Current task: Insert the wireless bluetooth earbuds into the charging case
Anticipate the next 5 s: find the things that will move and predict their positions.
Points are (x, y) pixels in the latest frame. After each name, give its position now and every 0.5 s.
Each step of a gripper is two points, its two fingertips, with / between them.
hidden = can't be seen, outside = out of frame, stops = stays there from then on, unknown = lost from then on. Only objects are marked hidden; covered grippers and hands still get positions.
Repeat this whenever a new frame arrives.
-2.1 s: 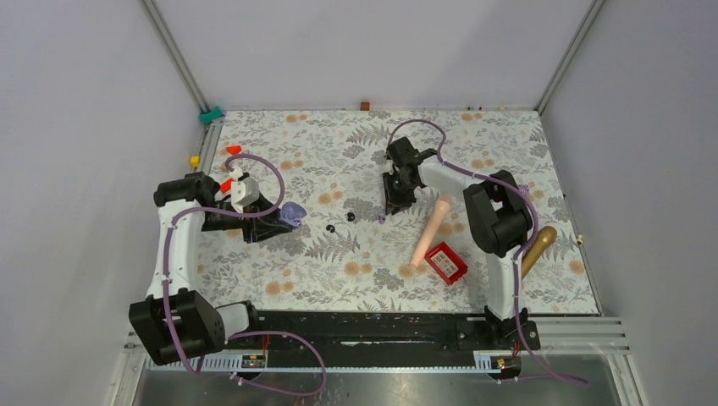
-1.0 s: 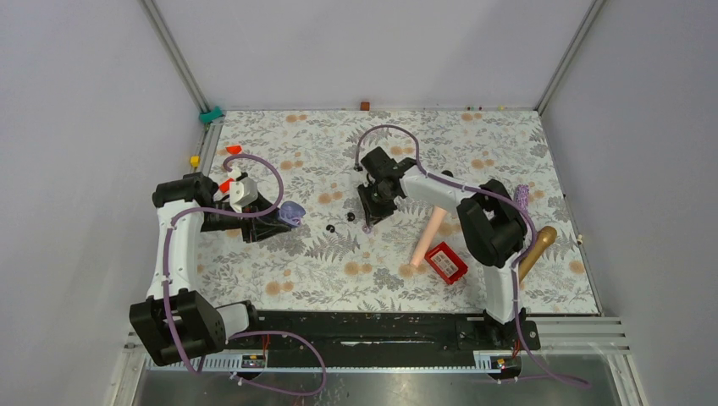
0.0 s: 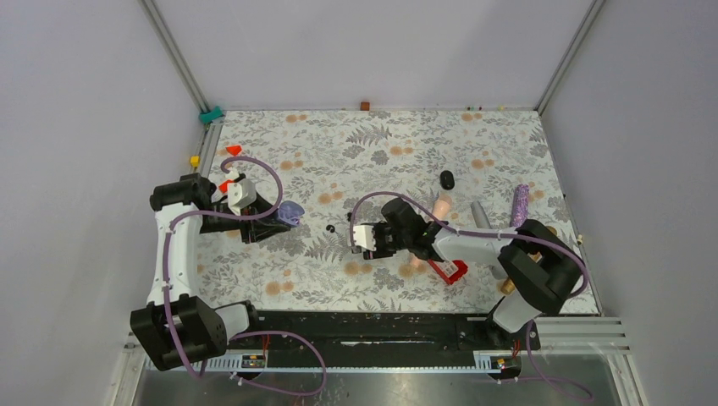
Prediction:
purple charging case: (289, 213) (289, 213) (289, 213) (289, 213) (288, 213) (288, 213) (288, 213) (292, 216) (296, 219) (312, 215) (330, 219)
robot's left gripper: (289, 216)/(291, 225) (289, 217)/(291, 225) (289, 217)/(291, 225) (289, 216)/(290, 225) (289, 216)/(290, 225) (288, 216)/(290, 225) (288, 216)/(290, 225) (289, 218)/(290, 226) (294, 221)/(295, 230) (307, 218)/(307, 226) (326, 222)/(323, 230)
robot's right gripper: (369, 248)/(367, 235) (368, 239)/(367, 228) (370, 240)/(368, 231) (369, 239)/(367, 230) (368, 235)/(366, 227) (368, 230)/(367, 227) (366, 227)/(366, 226) (362, 214)/(362, 214) stops

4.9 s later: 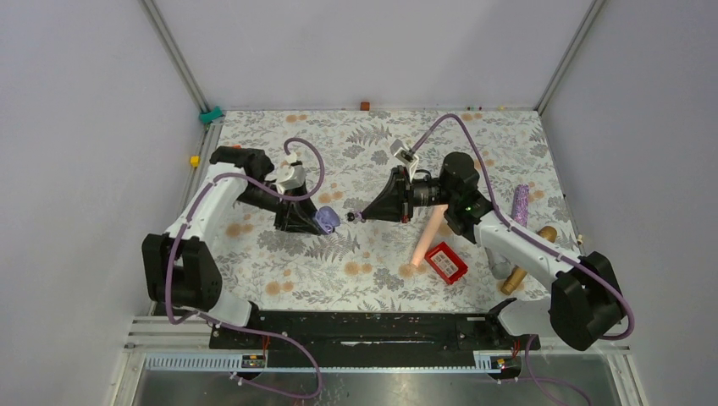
purple charging case: (326, 220) (344, 218) (348, 225) (351, 230) stops
purple earbud: (357, 214) (360, 215) (360, 218) (354, 226) (352, 227) (351, 228) stops
robot's left gripper: (325, 223)/(322, 231) (343, 223)/(340, 229) (347, 232)/(344, 237) (350, 236)/(346, 241) stops
robot's right gripper: (362, 214)/(362, 214) (363, 213)/(363, 213) (362, 215)/(362, 215) (355, 222)/(355, 222) (352, 224)/(352, 224) (351, 225)/(351, 225) (350, 227)/(350, 227) stops

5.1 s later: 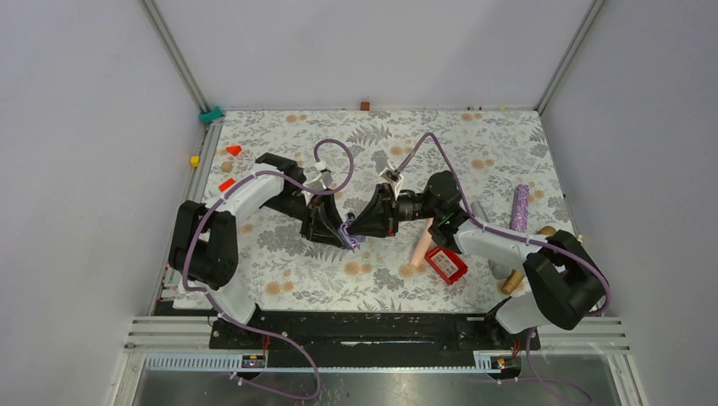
robot's right gripper: (348, 231)/(348, 228) (348, 231)/(348, 228) (349, 230)/(349, 226) (352, 231)/(351, 223) (354, 232)/(353, 223) (360, 235)/(359, 219) (363, 233)/(362, 216) (357, 222)/(356, 217) (356, 229)/(355, 225) (356, 236)/(354, 231) (358, 241)/(356, 233)

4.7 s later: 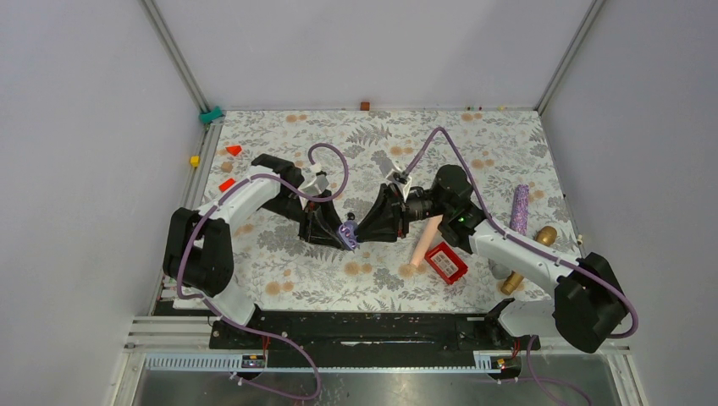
robot's right gripper: (356, 238)/(354, 232) (359, 240)/(356, 232) (356, 235)/(354, 227) (351, 240)/(349, 232) (352, 242)/(351, 234) (352, 242)/(351, 235) (351, 241)/(350, 233) (349, 237)/(349, 229) (363, 230)/(362, 212) (362, 240)/(362, 213) (361, 245)/(359, 220)

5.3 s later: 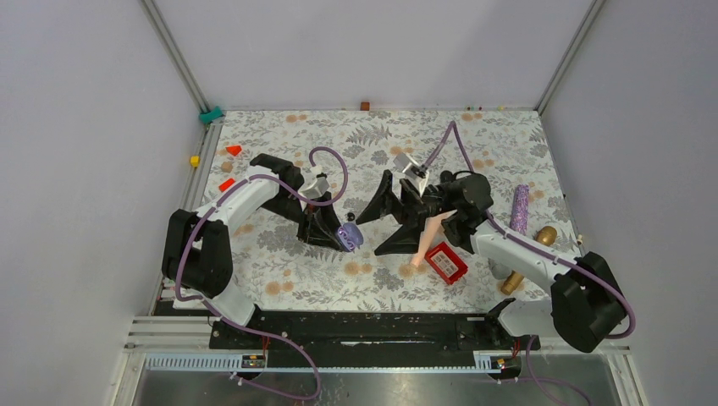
purple charging case: (350, 236) (349, 237) (349, 239) (345, 240) (341, 236) (336, 239) (323, 198) (312, 163) (299, 157) (302, 167) (298, 168)
robot's left gripper: (348, 241)/(345, 247) (349, 241)/(345, 247) (348, 242)/(344, 249) (348, 242)/(344, 249) (345, 238)/(341, 245) (335, 239)/(334, 246) (322, 191)/(327, 198) (307, 164)/(313, 167) (297, 161)/(303, 160) (301, 171)/(306, 168) (293, 174)/(307, 165)
robot's right gripper: (373, 251)/(357, 222) (361, 240)/(360, 214) (364, 258)/(357, 232) (372, 271)/(355, 244) (359, 249)/(358, 218) (365, 225)/(375, 198) (374, 210)/(389, 185) (384, 196)/(403, 176) stops

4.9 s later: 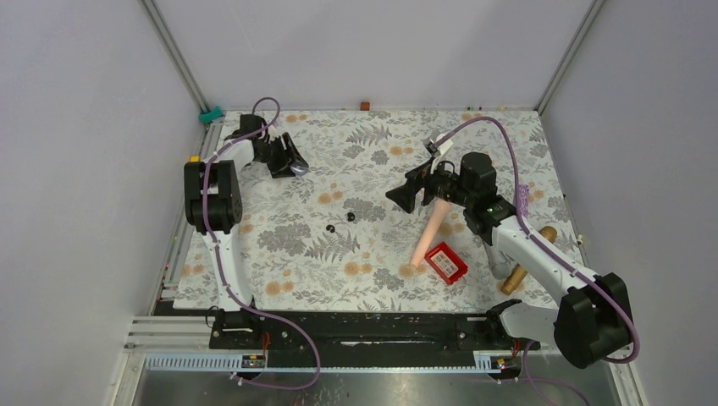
robot's left gripper: (294, 174)/(306, 166) (284, 175)/(304, 161) (273, 173)/(295, 161) (267, 169)/(291, 173) (279, 182)/(301, 188) stops
robot's right gripper: (387, 192)/(405, 174) (392, 188)/(411, 172) (413, 166)/(440, 152) (432, 164)/(459, 151) (436, 166)/(457, 161) (437, 176)/(456, 176) (441, 178)/(452, 179) (432, 180)/(445, 181) (414, 182)/(428, 182) (407, 171)/(433, 171) (417, 159)/(444, 166)

